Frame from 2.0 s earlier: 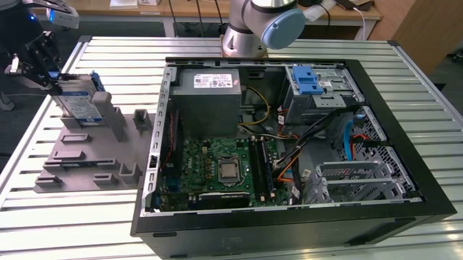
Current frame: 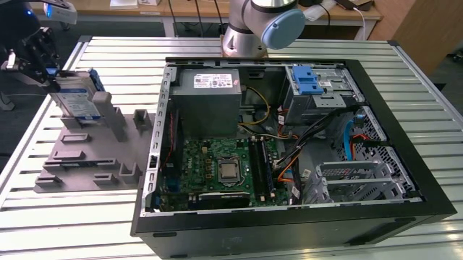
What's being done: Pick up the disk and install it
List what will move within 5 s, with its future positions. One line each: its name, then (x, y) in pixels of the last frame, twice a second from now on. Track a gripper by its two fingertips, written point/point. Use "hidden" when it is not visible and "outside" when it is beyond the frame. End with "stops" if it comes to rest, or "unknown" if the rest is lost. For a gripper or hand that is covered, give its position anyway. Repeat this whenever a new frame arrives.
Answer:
hard disk in blue caddy: (79, 97) (78, 96) (78, 96) (78, 95) (77, 94) (77, 93) (76, 92) (76, 91) (75, 90) stops
gripper: (61, 83)/(56, 91) (60, 82)/(55, 91) (60, 81)/(55, 90) (59, 80)/(54, 89) (59, 79)/(54, 88) (58, 78)/(53, 87) (58, 78)/(52, 86) (57, 76)/(52, 85) (56, 75)/(51, 84) (55, 74)/(50, 82) (54, 72)/(49, 81)

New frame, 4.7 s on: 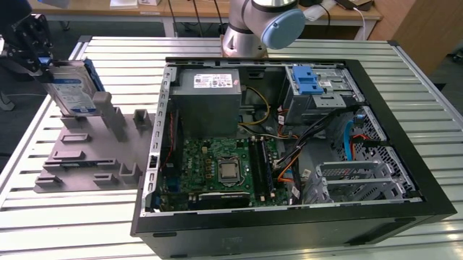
hard disk in blue caddy: (74, 89) (73, 87) (73, 86) (72, 85) (72, 84) (71, 83) (70, 82) (70, 81) stops
gripper: (55, 73)/(49, 82) (54, 71)/(48, 80) (53, 70)/(47, 79) (52, 69)/(46, 77) (51, 67)/(45, 76) (50, 66)/(45, 75) (50, 66)/(44, 74) (49, 65)/(43, 73) stops

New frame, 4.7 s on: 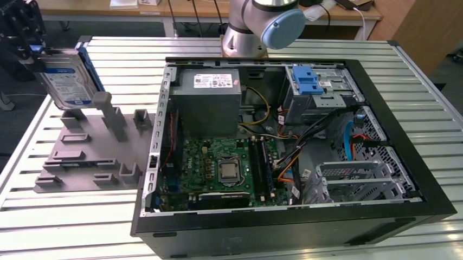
hard disk in blue caddy: (69, 79) (68, 78) (68, 77) (67, 75) (66, 74) (66, 73) (65, 71) (64, 70) (63, 68) stops
gripper: (48, 62)/(42, 71) (47, 61)/(41, 70) (46, 60)/(40, 69) (45, 59)/(39, 67) (44, 57)/(38, 66) (43, 55)/(37, 64) (42, 54)/(36, 62) (41, 52)/(35, 61) (40, 50)/(34, 59) (39, 49)/(32, 57) (38, 47)/(31, 56)

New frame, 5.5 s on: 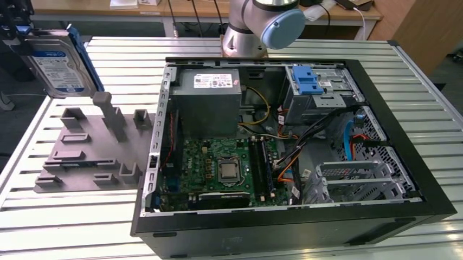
hard disk in blue caddy: (61, 64) (60, 63) (59, 61) (58, 60) (57, 58) (57, 56) (55, 54) (54, 53) (54, 51) (53, 49) (51, 47)
gripper: (37, 45)/(30, 54) (36, 44)/(29, 52) (35, 42)/(28, 51) (34, 40)/(27, 49) (32, 38)/(25, 47) (31, 36)/(24, 45) (30, 34)/(22, 43) (28, 32)/(21, 41) (27, 30)/(19, 38) (25, 28)/(18, 36) (24, 26)/(16, 34)

